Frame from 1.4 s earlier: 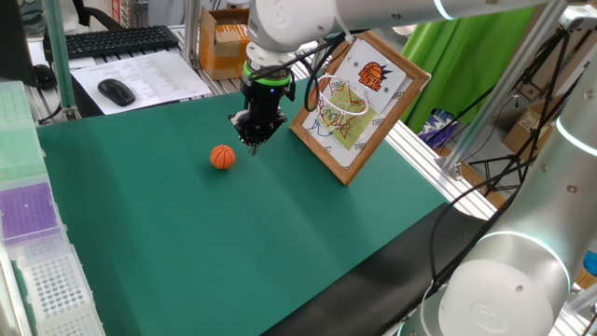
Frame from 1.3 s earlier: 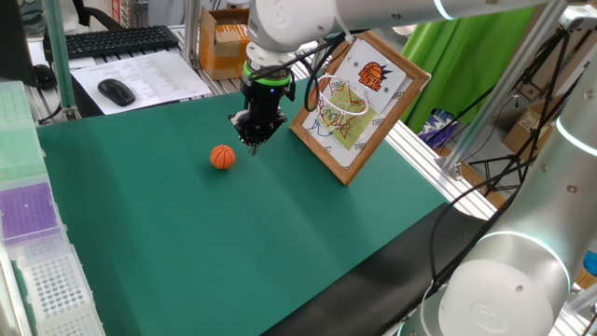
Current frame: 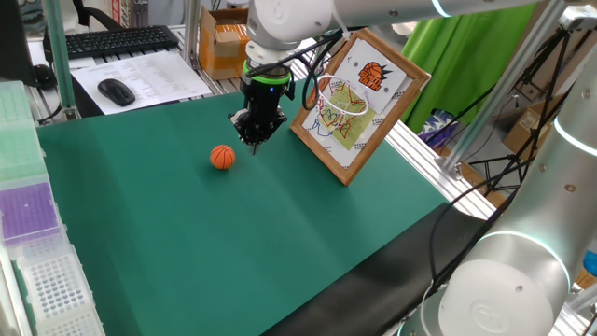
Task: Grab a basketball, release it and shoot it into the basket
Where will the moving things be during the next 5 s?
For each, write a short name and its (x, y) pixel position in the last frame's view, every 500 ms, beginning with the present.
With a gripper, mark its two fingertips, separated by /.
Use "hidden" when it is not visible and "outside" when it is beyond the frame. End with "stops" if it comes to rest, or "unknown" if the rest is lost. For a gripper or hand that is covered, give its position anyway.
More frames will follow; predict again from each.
gripper: (250, 153)/(250, 153) (250, 153)/(250, 153) (250, 154)/(250, 154) (250, 153)/(250, 153) (244, 148)/(246, 148) (225, 141)/(244, 138) (213, 141)/(250, 136) (210, 138)/(247, 132) (208, 144)/(244, 138) (209, 147)/(244, 142) (212, 148)/(241, 144)

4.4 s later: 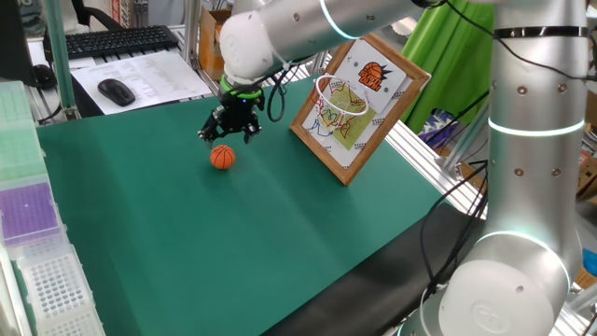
small orange basketball: (222, 157) (222, 157) (222, 157) (222, 157) (222, 157) (222, 157) (222, 157) (222, 157) (222, 155) (225, 152) (230, 144)
gripper: (209, 147)/(244, 142) (211, 148)/(240, 144) (212, 148)/(241, 144) (209, 147)/(245, 143) (207, 148)/(243, 142) (204, 153)/(240, 148) (202, 156)/(239, 152) (204, 160)/(232, 157) (209, 159)/(229, 157) (213, 154)/(232, 152) (222, 145)/(241, 142)

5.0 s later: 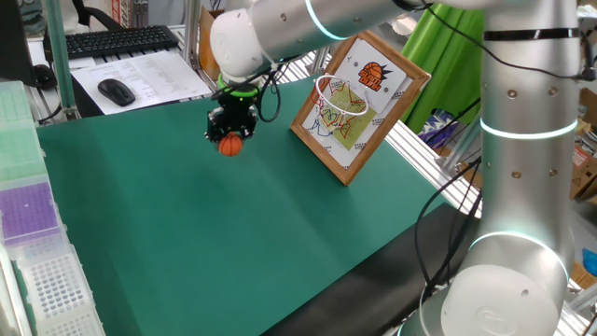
small orange basketball: (230, 144) (235, 139) (240, 134) (244, 128) (253, 116) (262, 104) (276, 91) (296, 79) (313, 72) (326, 69) (332, 70)
gripper: (220, 145)/(239, 143) (229, 138)/(248, 135) (231, 137)/(250, 134) (230, 138)/(249, 135) (230, 135)/(249, 132) (241, 114)/(260, 110) (263, 98)/(281, 93) (285, 86)/(302, 80) (299, 78)/(315, 72) (312, 76)/(327, 69) (321, 79)/(335, 71)

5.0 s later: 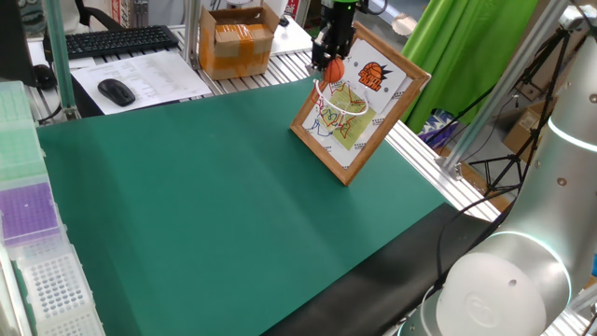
small orange basketball: (332, 70) (335, 72) (338, 74) (290, 133) (143, 232) (123, 252) (153, 249) (185, 246) (202, 245) (221, 243) (240, 240)
gripper: (320, 78)/(333, 71) (325, 82)/(338, 74) (325, 82)/(339, 73) (324, 82)/(339, 73) (322, 83)/(342, 70) (322, 81)/(338, 73) (323, 77)/(326, 75) (313, 82)/(313, 82) (301, 89)/(301, 89) (291, 103)/(291, 103) (286, 109)/(286, 109)

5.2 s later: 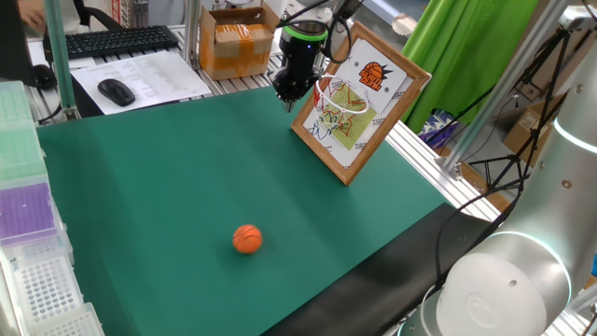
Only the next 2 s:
small orange basketball: (247, 239) (261, 232) (265, 224) (269, 220) (272, 217)

